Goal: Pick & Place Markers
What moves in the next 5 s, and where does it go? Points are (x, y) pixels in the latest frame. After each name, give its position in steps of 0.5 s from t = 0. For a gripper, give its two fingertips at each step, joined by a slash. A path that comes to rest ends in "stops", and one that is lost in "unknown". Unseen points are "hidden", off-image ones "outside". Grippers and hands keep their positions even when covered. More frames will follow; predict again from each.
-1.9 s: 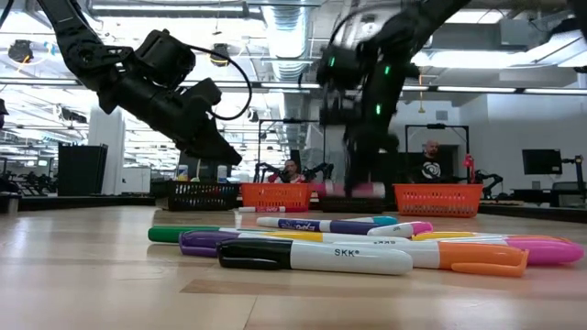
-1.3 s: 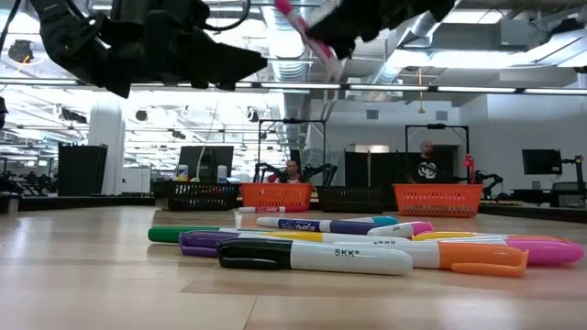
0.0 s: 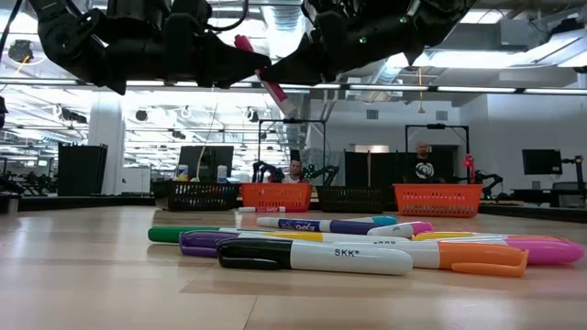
pink marker: (265, 75) (262, 74) (263, 95) (232, 124) (200, 152) (196, 169) (199, 182) stops
robot's left gripper: (270, 65)/(269, 63) (270, 69)/(270, 67) (267, 90)/(268, 90) (211, 124)/(215, 125) (199, 143)/(202, 143) (193, 157)/(198, 158) (193, 150)/(205, 153) (236, 136)/(244, 139) (243, 132)/(244, 131) (241, 127)/(235, 118) (231, 108)/(223, 92)
robot's right gripper: (260, 78)/(261, 79) (264, 79)/(264, 81) (294, 93)/(289, 98) (324, 112)/(326, 110) (325, 113)/(326, 112) (325, 114)/(327, 113) (325, 114)/(327, 113) (357, 146)/(354, 146) (377, 138)/(365, 140) (369, 124)/(357, 129) (390, 115)/(372, 123)

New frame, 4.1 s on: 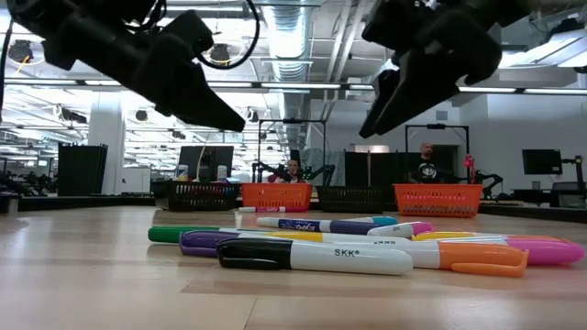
dark purple Expo marker: (321, 225) (321, 225) (321, 225) (321, 225) (321, 225) (321, 225) (316, 225) (310, 141) (324, 136) (343, 151) (349, 180)
robot's left gripper: (243, 129)/(243, 126) (240, 127)/(235, 116) (229, 101)/(220, 83) (224, 88)/(215, 67) (224, 88)/(216, 68) (224, 88)/(216, 68) (224, 88)/(216, 68) (229, 83)/(223, 65) (224, 18)/(222, 2) (228, 48)/(227, 42) (236, 62)/(234, 58)
robot's right gripper: (375, 133)/(362, 137) (374, 120)/(359, 126) (391, 117)/(374, 125) (331, 151)/(329, 153) (289, 214)/(295, 208) (281, 239)/(290, 232) (283, 237)/(284, 236) (274, 151)/(274, 151) (307, 86)/(307, 86) (325, 147)/(325, 147) (341, 181)/(341, 181)

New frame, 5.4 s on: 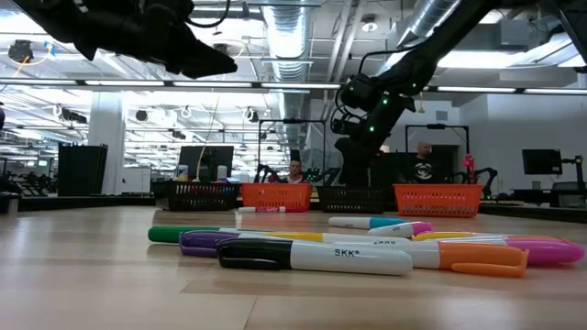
red Expo marker: (272, 209) (272, 209) (272, 209) (272, 209) (272, 209) (272, 209) (272, 209) (275, 209) (285, 211) (295, 213) (301, 215)
robot's left gripper: (236, 69)/(233, 65) (233, 130)/(233, 127) (256, 178)/(262, 181) (244, 195)/(251, 197) (247, 203)/(252, 207) (256, 200)/(257, 206) (257, 202)/(260, 207) (260, 211)/(263, 216) (262, 221)/(262, 223) (276, 224)/(275, 225) (286, 222)/(285, 223)
robot's right gripper: (340, 183)/(344, 182) (323, 128)/(325, 127) (343, 124)/(343, 123) (359, 83)/(358, 83) (359, 80)/(357, 81) (362, 83)/(361, 83) (363, 84)/(362, 84) (365, 84)/(363, 85) (365, 85)/(364, 85) (369, 116)/(366, 120) (334, 192)/(331, 191)

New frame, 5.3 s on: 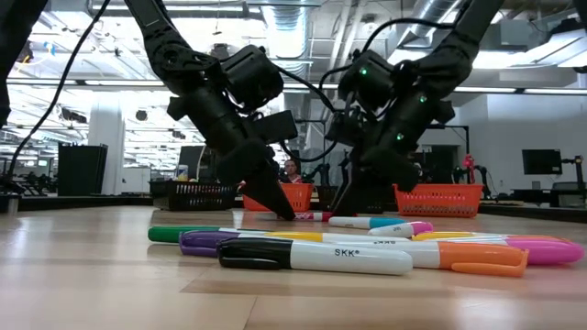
red Expo marker: (305, 216) (305, 216) (304, 215) (333, 160) (359, 165) hidden hidden hidden hidden hidden hidden
robot's left gripper: (287, 221)/(287, 222) (290, 219)/(289, 221) (277, 159)/(277, 158) (234, 140)/(233, 136) (240, 136)/(239, 133) (240, 136)/(240, 132) (234, 140)/(232, 137) (236, 182)/(232, 180) (219, 186)/(213, 186) (201, 174)/(191, 173) (186, 194)/(173, 192)
robot's right gripper: (333, 225)/(331, 222) (333, 224)/(333, 224) (335, 221)/(334, 221) (351, 165)/(351, 165) (373, 171)/(375, 170) (365, 173)/(368, 172) (349, 106)/(350, 106) (373, 73)/(372, 75) (397, 42)/(395, 48) (416, 27)/(412, 34) (416, 26)/(413, 34)

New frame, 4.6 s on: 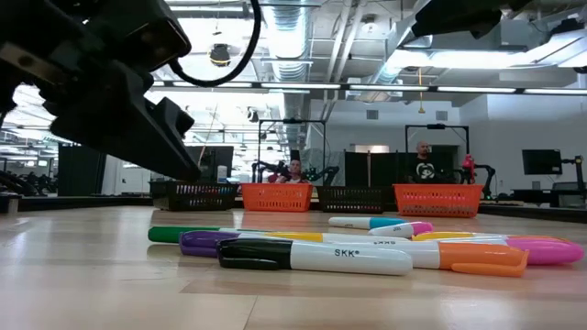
green Expo marker: (248, 237) (249, 235) (251, 234) (252, 233) (257, 232) (267, 206) (289, 173) (316, 144) (332, 142) hidden hidden
robot's left gripper: (196, 177)/(185, 175) (183, 219)/(170, 219) (191, 212)/(178, 212) (199, 219)/(189, 218) (219, 254)/(213, 257) (240, 232)/(239, 233) (279, 173)/(280, 174) (299, 146)/(299, 147) (316, 143)/(316, 144) (329, 163)/(329, 165) (332, 158)/(332, 162)
robot's right gripper: (416, 26)/(413, 34) (415, 26)/(413, 34) (416, 26)/(413, 34) (416, 26)/(413, 34) (416, 26)/(413, 34) (401, 42)/(399, 49) (371, 77)/(373, 79) (367, 98)/(370, 96) (360, 93)/(363, 89) (365, 92)/(368, 89) (365, 95)/(368, 91)

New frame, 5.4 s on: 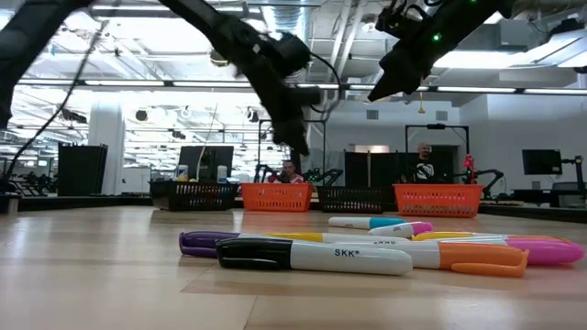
white marker with teal cap: (368, 223) (368, 223) (368, 223) (368, 223) (368, 223) (366, 223) (337, 192) (289, 138) hidden hidden hidden
robot's left gripper: (302, 149)/(302, 154) (232, 125)/(232, 123) (202, 149)/(201, 146) (204, 139)/(201, 134) (208, 142)/(205, 136) (208, 140)/(205, 133) (207, 133)/(203, 126) (213, 127)/(210, 120) (217, 124)/(215, 116) (221, 140)/(220, 132) (224, 129)/(222, 121)
robot's right gripper: (369, 100)/(372, 97) (356, 99)/(359, 99) (341, 146)/(343, 147) (336, 187)/(339, 186) (350, 217)/(355, 212) (352, 245)/(356, 240) (312, 199)/(312, 199) (277, 139)/(277, 139) (273, 147)/(274, 148) (276, 154)/(277, 155) (275, 161)/(277, 162)

